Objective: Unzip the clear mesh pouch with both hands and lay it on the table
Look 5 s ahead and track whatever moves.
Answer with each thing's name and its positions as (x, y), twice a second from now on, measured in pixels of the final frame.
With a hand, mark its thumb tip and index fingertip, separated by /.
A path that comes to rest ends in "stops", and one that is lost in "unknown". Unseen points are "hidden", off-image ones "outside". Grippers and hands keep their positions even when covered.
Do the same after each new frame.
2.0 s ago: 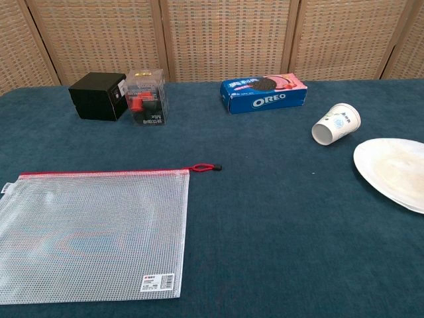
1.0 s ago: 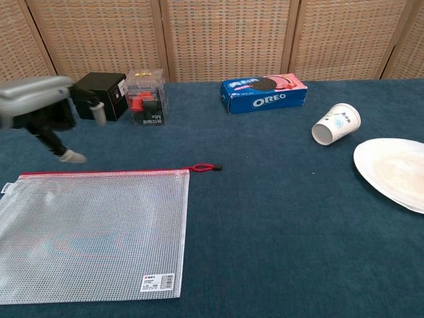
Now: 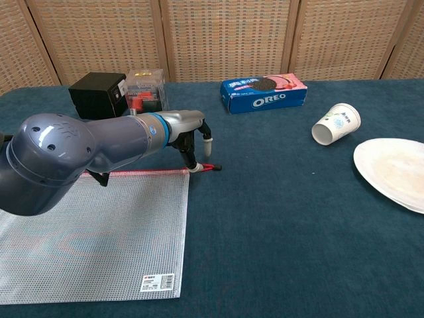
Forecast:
clear mesh pouch with red zipper: (87, 235) (87, 235) (87, 235) (87, 235) (91, 234) (105, 230) (126, 220) (135, 212) (137, 212) (141, 211) (144, 212)
left robot hand: (202, 168)/(208, 155) (206, 172)/(210, 162) (207, 172)/(208, 168) (203, 168)/(205, 166) (205, 151)/(208, 151) (211, 129)/(215, 129) (218, 107)/(223, 106) (218, 92)/(223, 90) (221, 92)/(225, 90) (224, 91)/(228, 89) (227, 93)/(231, 91)
right robot hand: outside outside outside outside outside outside (382, 124)/(363, 93) (300, 153)/(280, 129) (254, 144)/(247, 130) (224, 140)/(225, 130) (216, 137)/(219, 128)

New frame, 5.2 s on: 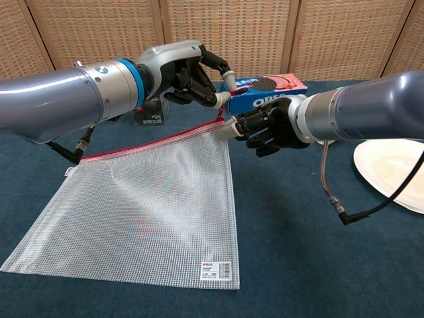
clear mesh pouch with red zipper: (144, 213) (150, 209) (151, 206) (160, 197) (175, 182) (187, 165) (198, 147) (207, 139) (211, 154) (210, 178) (206, 186)
left robot hand: (229, 95)/(233, 92) (227, 93)/(231, 90) (222, 92)/(226, 90) (209, 91)/(212, 89) (189, 92)/(192, 89) (155, 92)/(159, 89) (115, 92)/(118, 88) (98, 90)/(101, 86) (96, 97)/(101, 79) (86, 101)/(92, 58) (42, 76)/(44, 6)
right robot hand: (216, 135)/(220, 127) (218, 132)/(222, 126) (217, 127)/(220, 122) (221, 115)/(223, 110) (228, 96)/(231, 91) (244, 78)/(247, 74) (265, 65)/(268, 62) (280, 65)/(283, 62) (284, 71)/(290, 64) (294, 84)/(300, 63) (331, 101)/(325, 44)

